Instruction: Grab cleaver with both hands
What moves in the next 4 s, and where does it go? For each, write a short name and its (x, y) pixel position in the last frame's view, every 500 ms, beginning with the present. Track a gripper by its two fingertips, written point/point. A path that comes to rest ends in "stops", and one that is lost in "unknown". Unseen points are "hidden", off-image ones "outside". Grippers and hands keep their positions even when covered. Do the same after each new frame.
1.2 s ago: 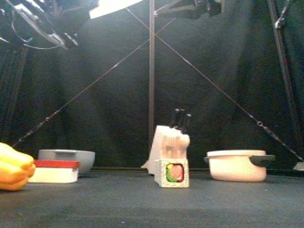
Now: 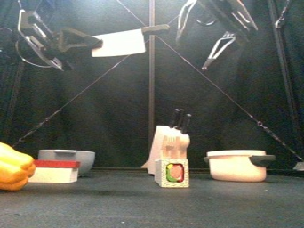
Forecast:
cleaver with dark handle: (125, 41) (124, 61) (125, 63) (127, 68) (131, 73) (133, 74) (136, 74) (138, 74) (142, 72)
left gripper: (102, 44)/(102, 42) (102, 61)/(103, 59) (103, 63)/(103, 61) (106, 67)/(106, 64) (110, 71)/(110, 68) (112, 71)/(112, 69) (115, 71)/(116, 69) (118, 71)/(119, 68) (121, 69)/(122, 66)
right gripper: (178, 44)/(203, 70) (169, 33)/(186, 57) (161, 37)/(170, 53) (157, 51)/(164, 62) (158, 64)/(161, 73) (162, 67)/(164, 77) (165, 68)/(166, 77) (167, 69)/(169, 76) (171, 68)/(173, 73)

